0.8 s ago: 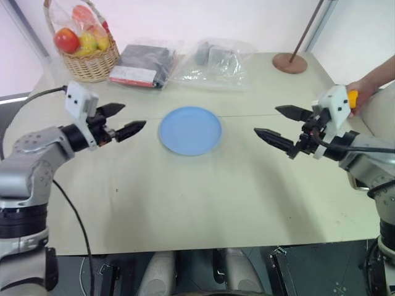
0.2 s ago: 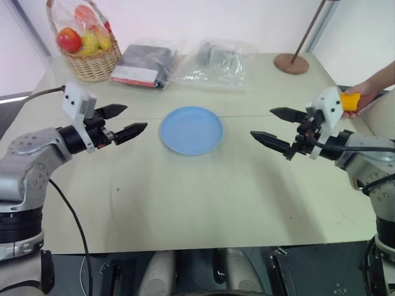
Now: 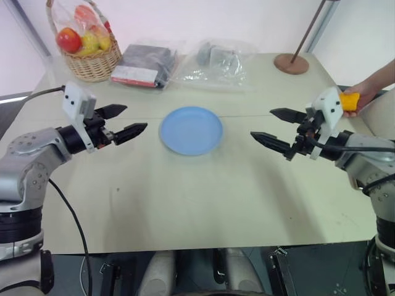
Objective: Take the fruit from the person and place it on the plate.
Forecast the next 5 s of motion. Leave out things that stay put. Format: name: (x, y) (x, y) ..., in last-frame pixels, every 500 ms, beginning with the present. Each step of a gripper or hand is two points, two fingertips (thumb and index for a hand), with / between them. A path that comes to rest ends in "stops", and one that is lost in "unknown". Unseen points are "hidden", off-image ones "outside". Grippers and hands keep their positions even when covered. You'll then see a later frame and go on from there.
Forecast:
yellow-orange fruit piece: (348, 102) (347, 101) (265, 82) (201, 69) (199, 69) (196, 71) (194, 73) (194, 72) (192, 85) (189, 107) (185, 130)
left gripper: (128, 107)/(147, 123) (128, 107)/(148, 124) (128, 107)/(148, 124) (128, 107)/(148, 123) (156, 74)/(179, 93) (174, 67)/(197, 88) (184, 64)/(205, 85) (186, 64)/(204, 80) (185, 77)/(200, 91) (183, 99)/(195, 115) (180, 120)/(191, 138)
human hand: (343, 93)/(338, 109) (343, 92)/(337, 108) (264, 73)/(252, 90) (204, 59)/(186, 78) (201, 59)/(184, 78) (197, 61)/(187, 77) (195, 63)/(188, 76) (195, 61)/(188, 76) outside outside outside

